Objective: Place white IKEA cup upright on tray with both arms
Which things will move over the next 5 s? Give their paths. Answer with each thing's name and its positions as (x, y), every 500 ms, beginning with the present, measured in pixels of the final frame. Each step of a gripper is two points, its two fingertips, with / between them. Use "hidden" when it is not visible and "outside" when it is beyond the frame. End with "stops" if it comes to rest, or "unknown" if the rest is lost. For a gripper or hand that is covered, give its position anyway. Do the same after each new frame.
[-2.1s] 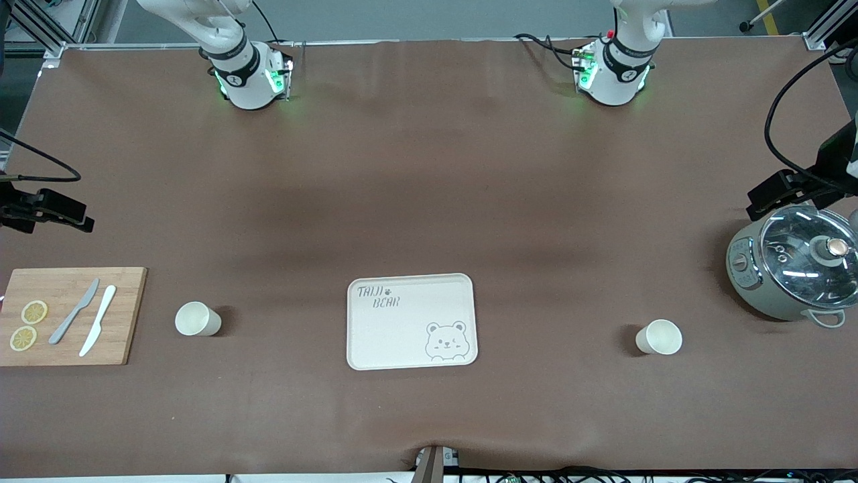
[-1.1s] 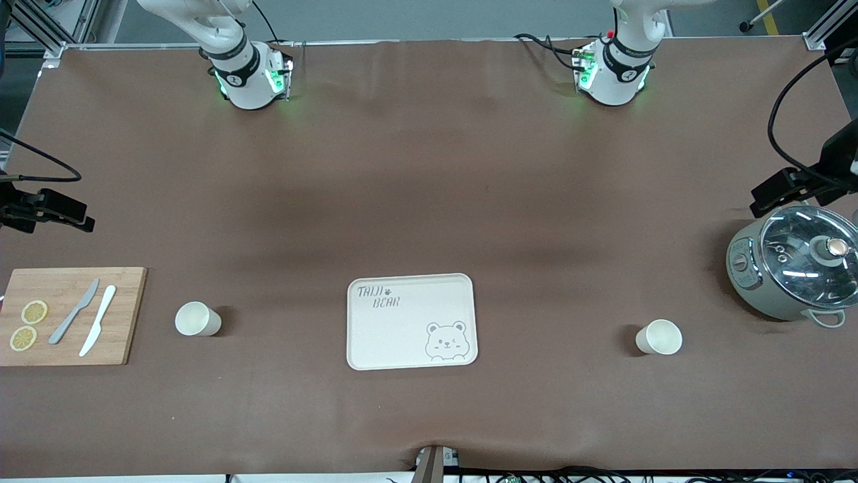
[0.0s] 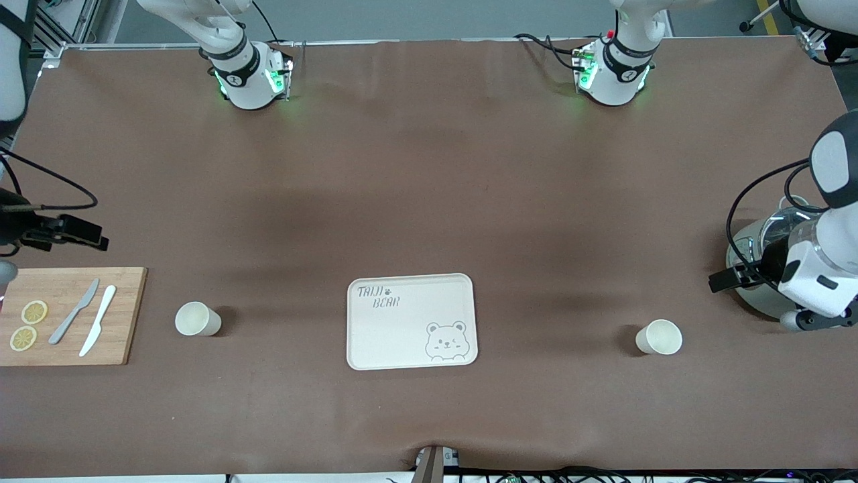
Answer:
white cup: (658, 337) (658, 337) (658, 337) (658, 337) (658, 337) (658, 337) (660, 341) (670, 348) (641, 347) (588, 339) (544, 328)
robot's left gripper: (716, 287)/(764, 277) (712, 316)/(756, 305) (689, 335)/(729, 325) (671, 340)/(709, 332) (660, 337)/(696, 330) (666, 338)/(686, 333) (675, 339)/(676, 338) (687, 346)/(689, 346) (660, 346)/(661, 345) (604, 336)/(605, 335) (538, 314)/(539, 313)
robot's right gripper: (55, 247)/(106, 247) (91, 285)/(138, 284) (103, 304)/(145, 306) (129, 316)/(167, 319) (136, 319)/(174, 321) (146, 321)/(183, 323) (156, 322)/(192, 324) (161, 323)/(197, 324) (163, 323)/(198, 325) (173, 324)/(198, 325) (181, 324)/(194, 324)

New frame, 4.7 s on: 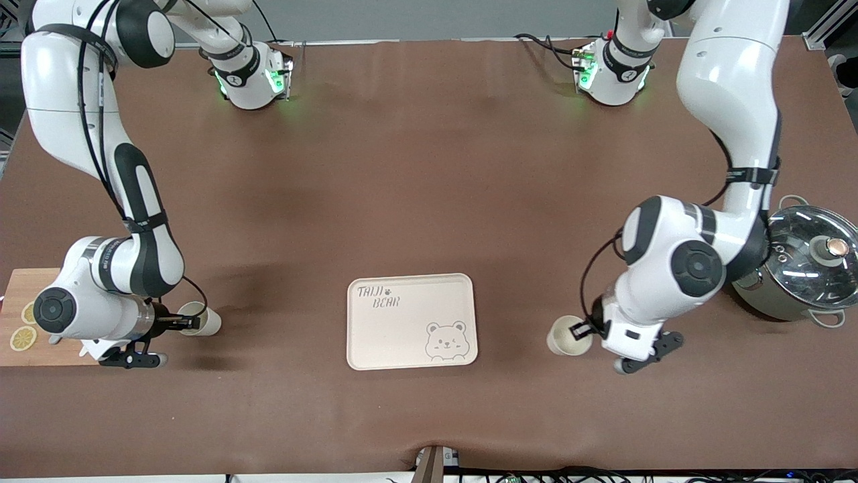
white cup: (197, 319) (198, 321) (199, 322) (209, 322) (249, 317) (291, 312) (349, 305) (363, 313) (370, 316) stops
white cup: (570, 335) (531, 324) (493, 313) (462, 305) (452, 309) (442, 313) stops
robot's left gripper: (583, 330)/(584, 330) (522, 307)/(524, 307) (487, 299)/(488, 298) (471, 299)/(472, 298) (460, 306)/(461, 305) (453, 305)/(455, 304) (443, 315)/(467, 302) (460, 323)/(494, 303) (511, 321)/(548, 301) (568, 305)/(611, 288) (636, 288)/(685, 275)
robot's right gripper: (176, 324)/(197, 325) (185, 324)/(190, 324) (187, 325)/(188, 325) (194, 323)/(195, 323) (223, 321)/(225, 321) (281, 309)/(283, 309) (341, 303)/(342, 303) (354, 311)/(356, 312) (365, 315)/(367, 316) (365, 316)/(369, 317) (351, 314)/(374, 324)

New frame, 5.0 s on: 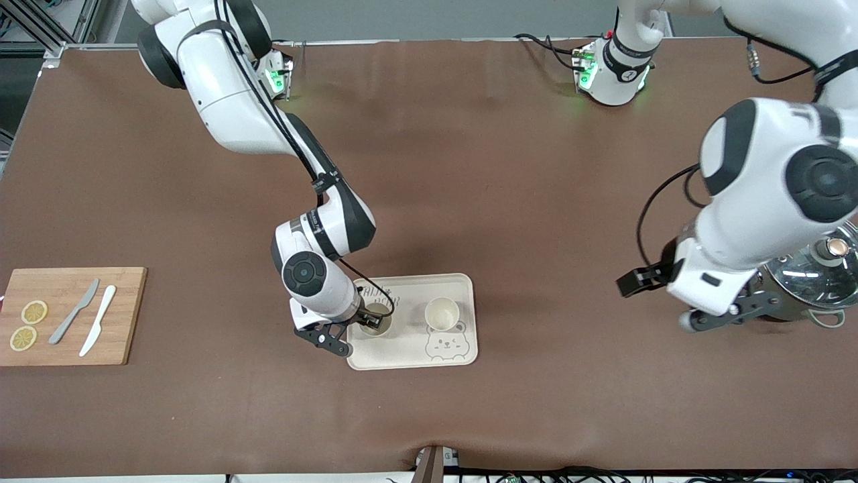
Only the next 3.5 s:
robot's left gripper: (629, 290)/(677, 277) (689, 267)/(743, 263) (737, 237)/(796, 234) (764, 222)/(825, 218) stops
robot's right gripper: (352, 314)/(374, 324) (342, 307)/(376, 322) (318, 278)/(356, 294) (218, 237)/(265, 247) (65, 221)/(118, 221) (36, 238)/(91, 237) (35, 229)/(90, 228) (41, 215)/(94, 214)

